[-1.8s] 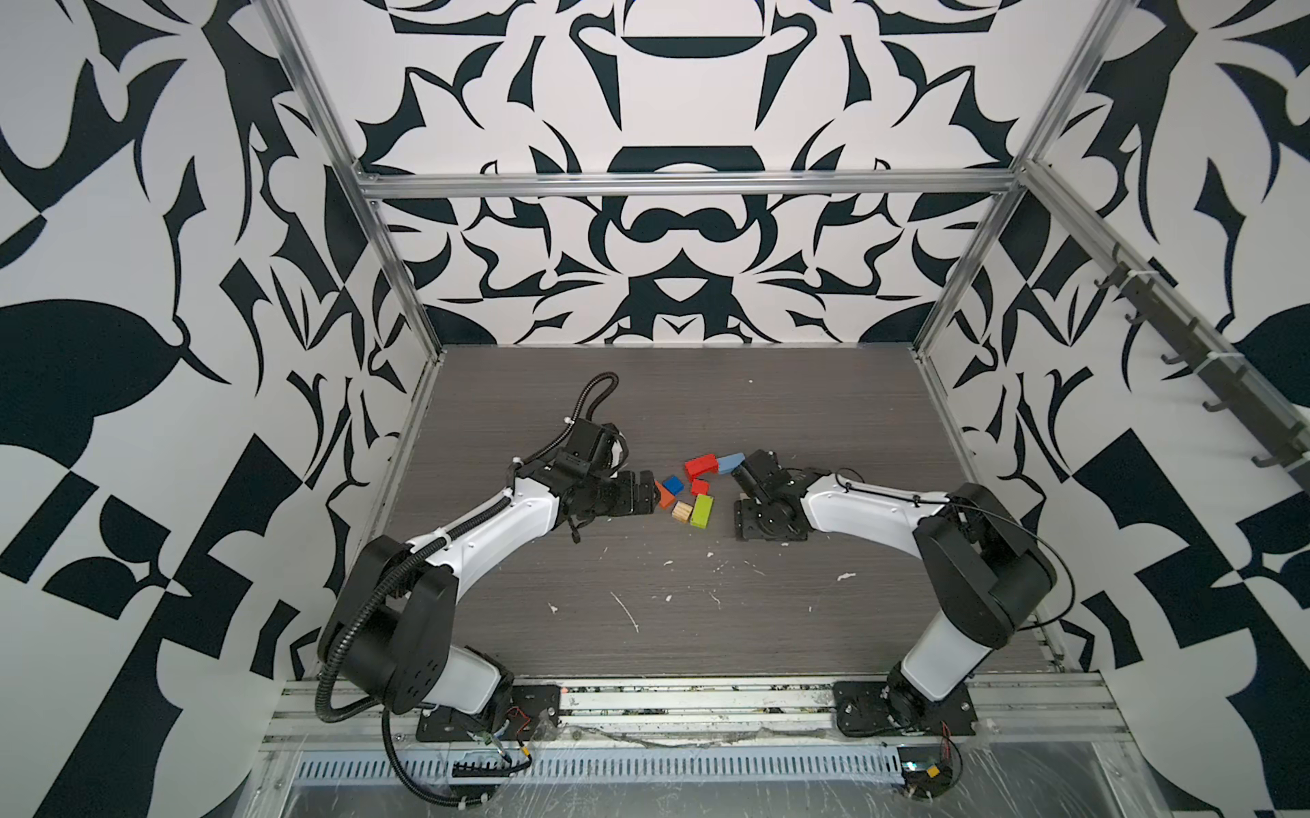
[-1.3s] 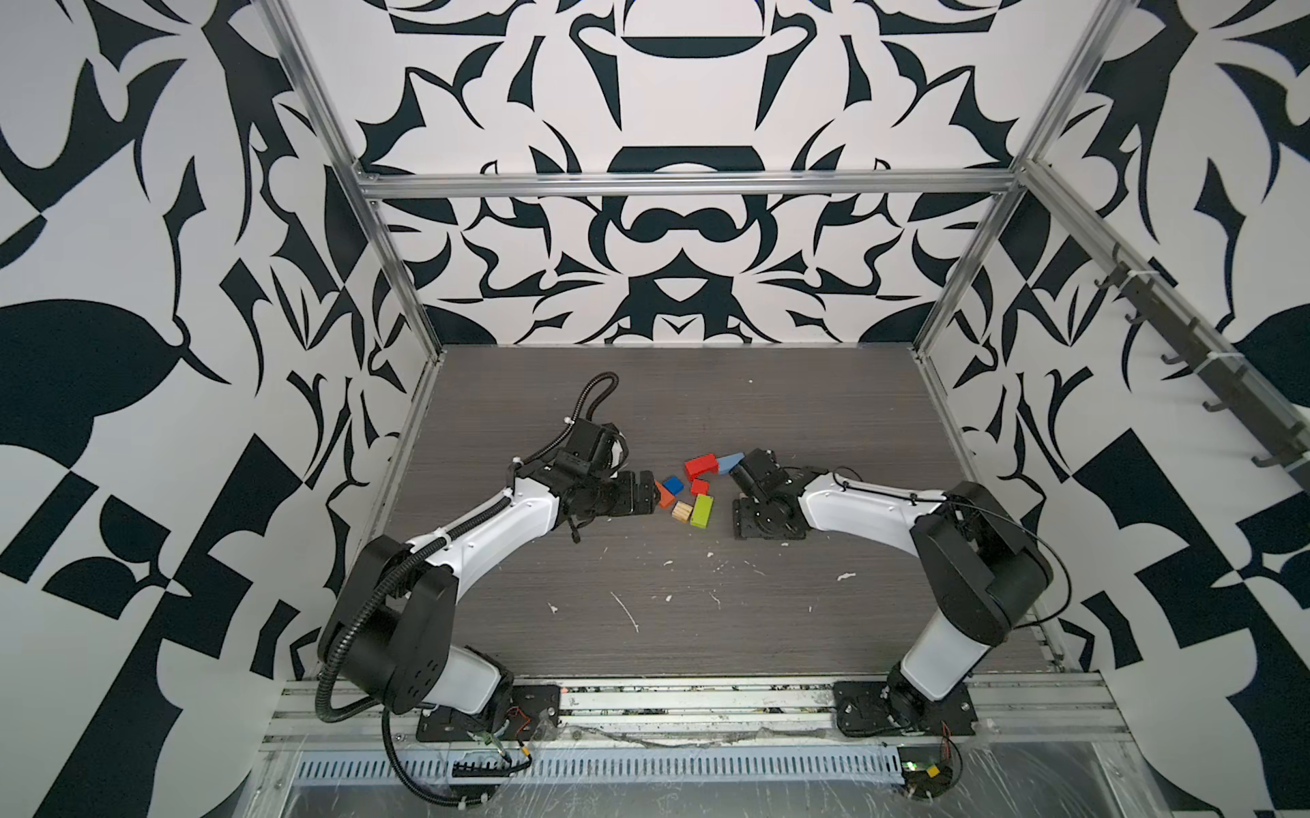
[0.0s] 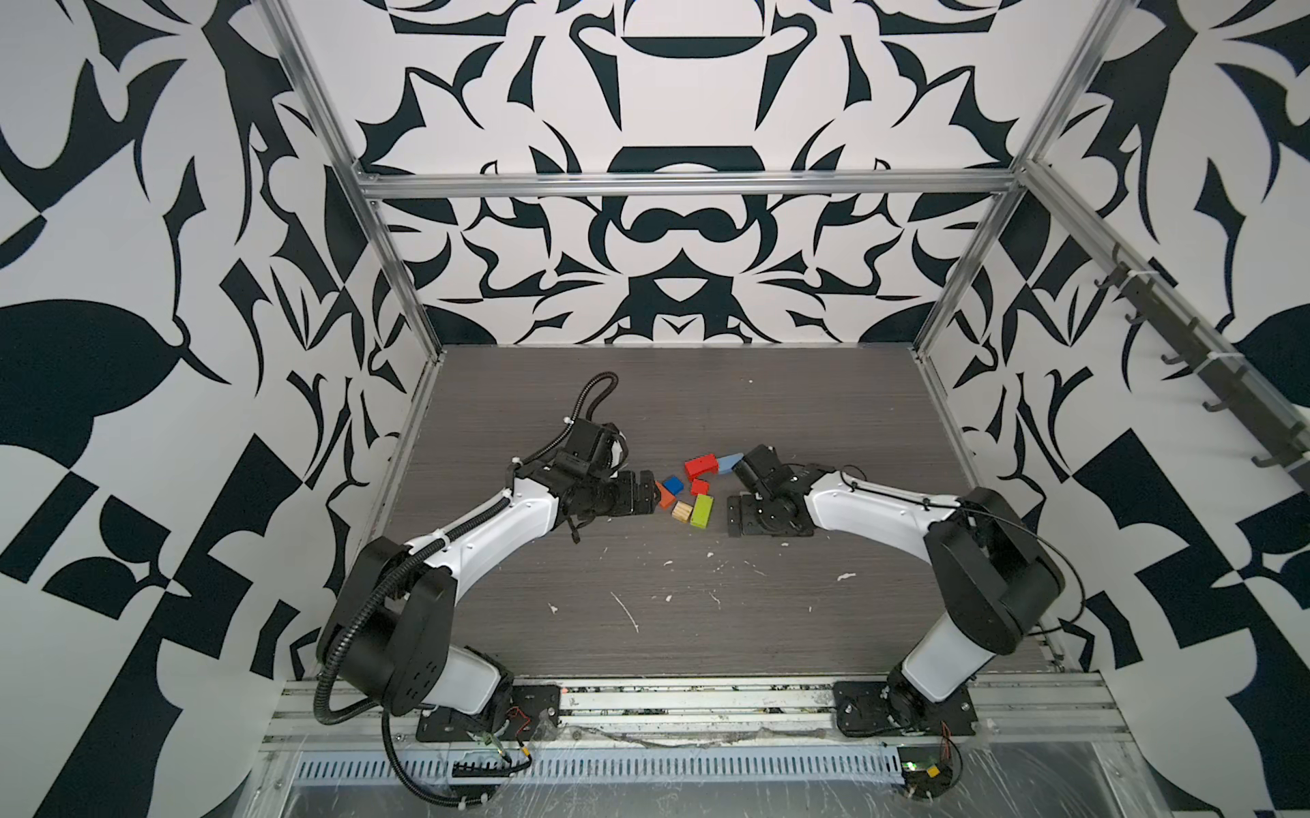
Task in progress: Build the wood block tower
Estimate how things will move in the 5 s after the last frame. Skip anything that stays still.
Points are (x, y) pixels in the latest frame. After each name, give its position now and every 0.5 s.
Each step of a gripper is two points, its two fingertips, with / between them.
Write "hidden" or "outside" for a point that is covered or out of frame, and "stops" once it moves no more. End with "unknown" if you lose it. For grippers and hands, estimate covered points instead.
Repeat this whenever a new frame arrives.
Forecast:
robot's left gripper: (612, 502)/(659, 496) (623, 504)/(664, 489) (636, 511)/(669, 494) (644, 514)/(674, 497) (647, 508)/(675, 493) (645, 506)/(673, 495) (648, 505)/(675, 496) (643, 504)/(667, 495) (635, 508)/(657, 502) (627, 514)/(650, 511) (619, 516)/(647, 514)

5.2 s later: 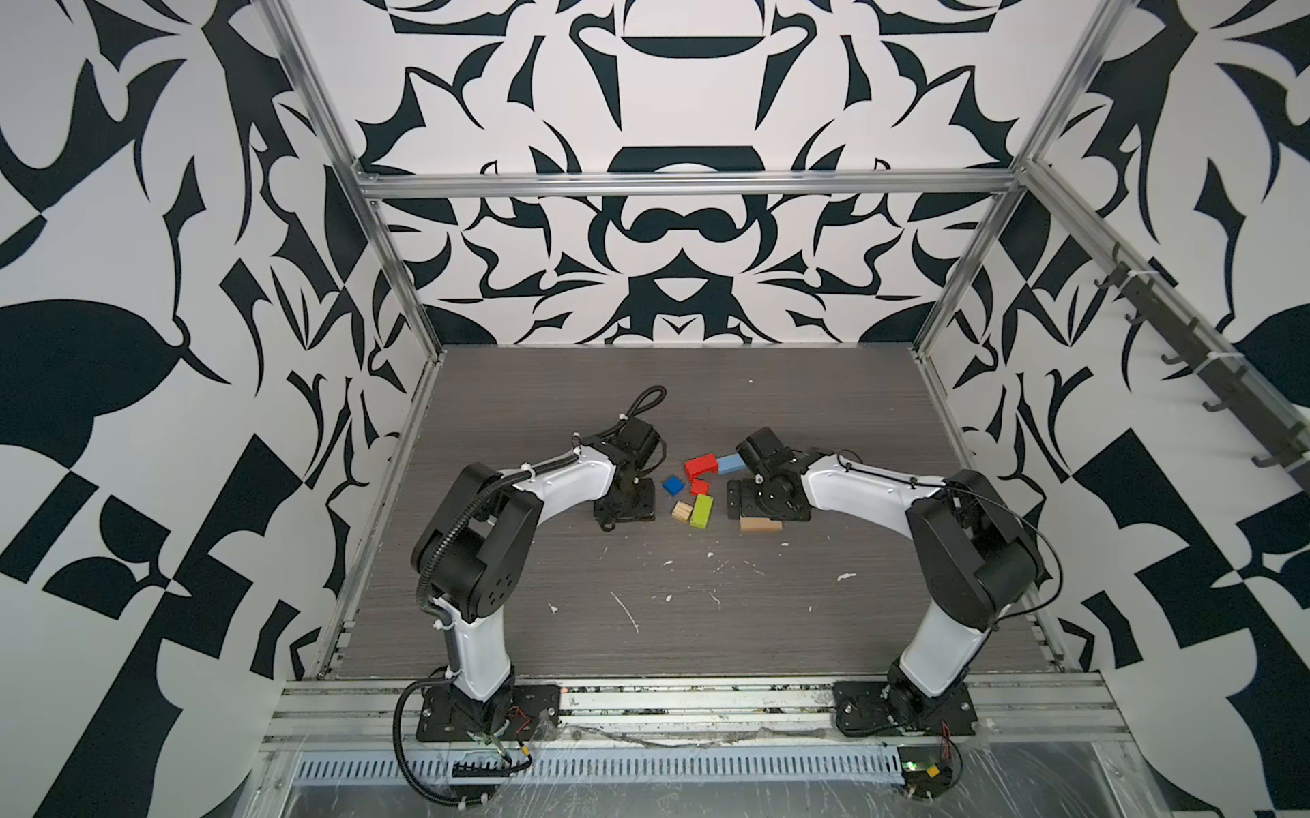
orange rectangular block: hidden hidden hidden hidden hidden hidden hidden hidden (642, 498) (666, 493) (714, 493)
robot's left gripper: (618, 516)/(647, 514) (618, 517)/(646, 514) (618, 516)/(646, 514) (618, 517)/(646, 515) (618, 516)/(644, 515) (618, 516)/(643, 514) (619, 508)/(648, 508) (627, 496)/(647, 499) (630, 497)/(646, 498) (660, 491)/(676, 489) (715, 489)/(730, 486)
robot's right gripper: (734, 507)/(782, 509) (731, 506)/(779, 508) (731, 506)/(778, 507) (731, 505)/(778, 507) (731, 505)/(778, 507) (732, 506)/(779, 506) (736, 500)/(784, 501) (740, 492)/(789, 492) (747, 498)/(797, 498) (758, 506)/(809, 510) (777, 512)/(829, 519)

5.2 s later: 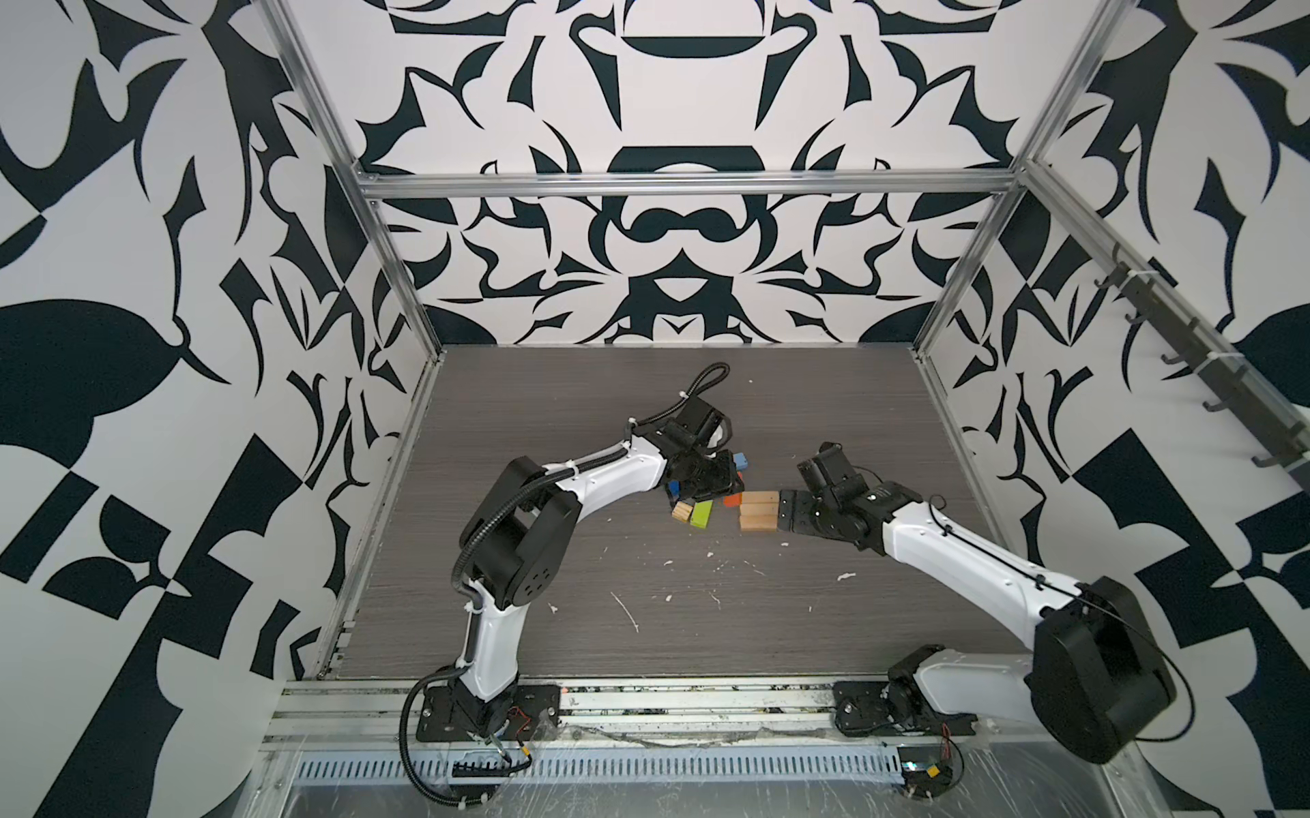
robot's left gripper: (728, 493)/(743, 489) (746, 500)/(762, 496) (746, 503)/(761, 498) (745, 507)/(761, 503) (744, 506)/(761, 501) (744, 506)/(763, 501) (738, 496)/(765, 490) (685, 477)/(715, 467) (624, 490)/(658, 476) (607, 495)/(642, 481) (606, 497)/(641, 482)
robot's right gripper: (783, 512)/(835, 521) (792, 515)/(844, 526) (793, 515)/(844, 526) (790, 519)/(841, 530) (790, 519)/(841, 530) (790, 519)/(841, 530) (785, 515)/(835, 525) (750, 504)/(795, 510) (699, 499)/(736, 502) (690, 506)/(721, 508) (690, 501)/(716, 504)

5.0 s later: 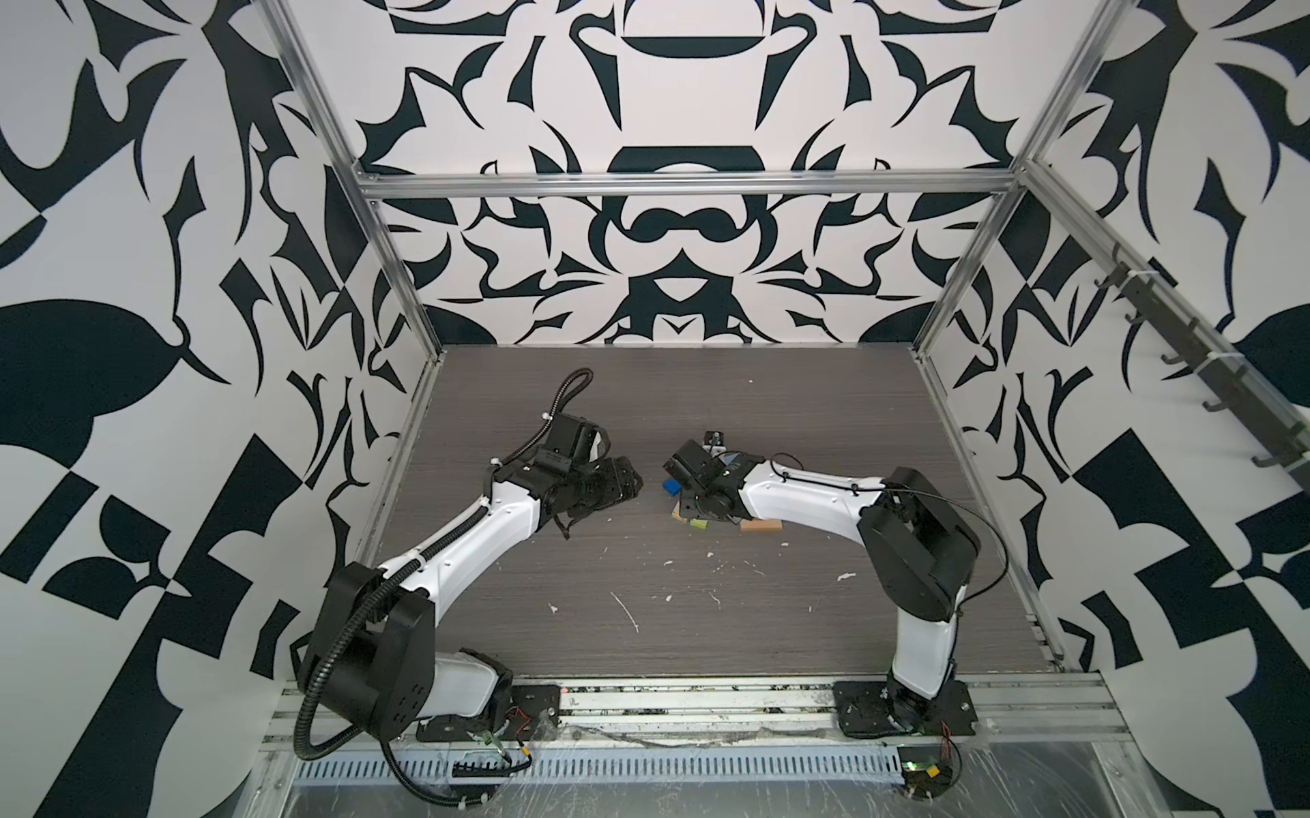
green rectangular block: (702, 511) (702, 511) (702, 511) (702, 511) (706, 511) hidden hidden (780, 507) stops
robot's left gripper: (606, 497)/(641, 482) (607, 497)/(641, 483) (609, 500)/(642, 485) (609, 501)/(642, 486) (616, 504)/(648, 488) (648, 496)/(680, 483) (689, 499)/(720, 487) (707, 496)/(739, 486) stops
robot's right gripper: (690, 501)/(716, 504) (694, 503)/(717, 506) (694, 504)/(715, 507) (693, 507)/(713, 510) (699, 508)/(712, 510) (719, 476)/(733, 477) (777, 491)/(791, 493) (778, 503)/(791, 504) (771, 505)/(784, 506) stops

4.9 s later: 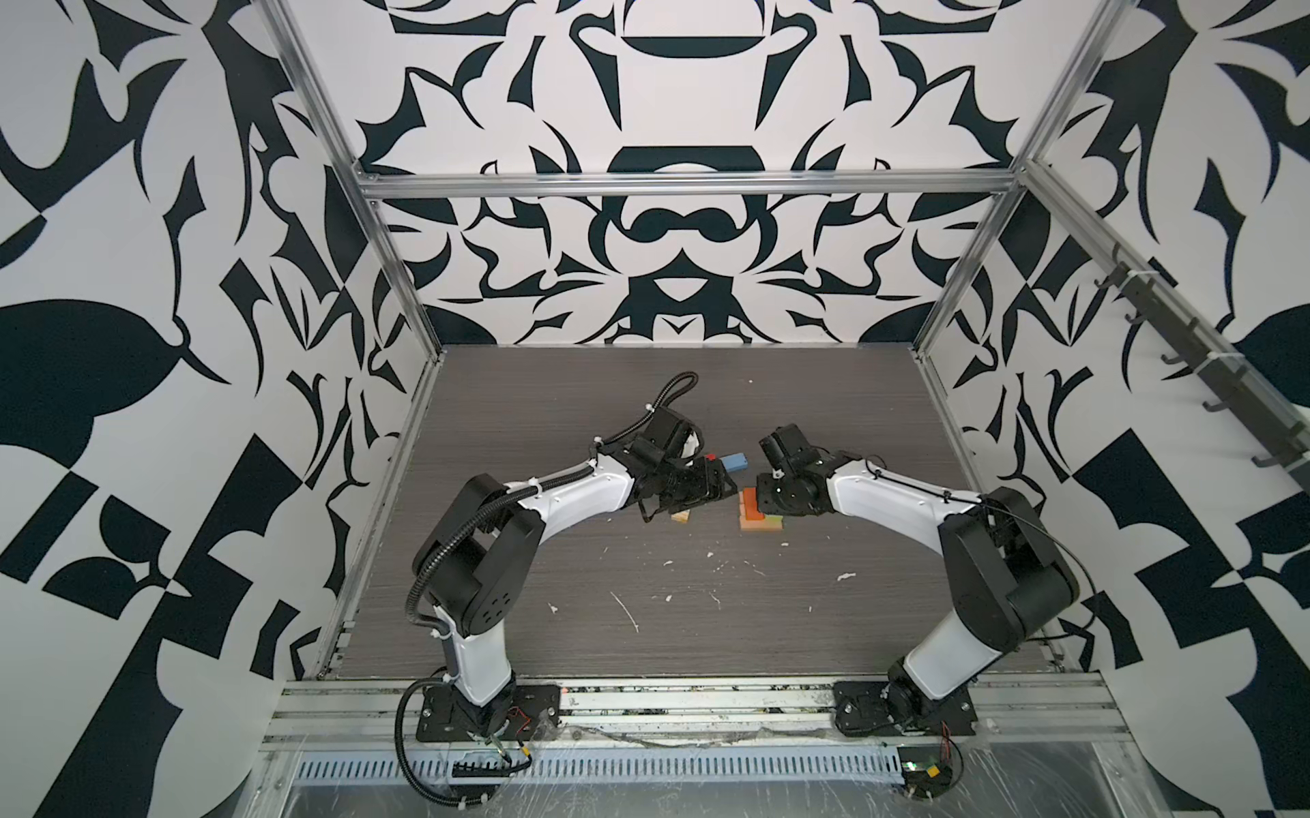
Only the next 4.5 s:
robot's right gripper: (764, 500)/(777, 501) (764, 500)/(777, 501) (763, 500)/(778, 501) (762, 500)/(779, 501) (762, 498)/(784, 500) (771, 487)/(808, 491) (785, 497)/(827, 504) stops

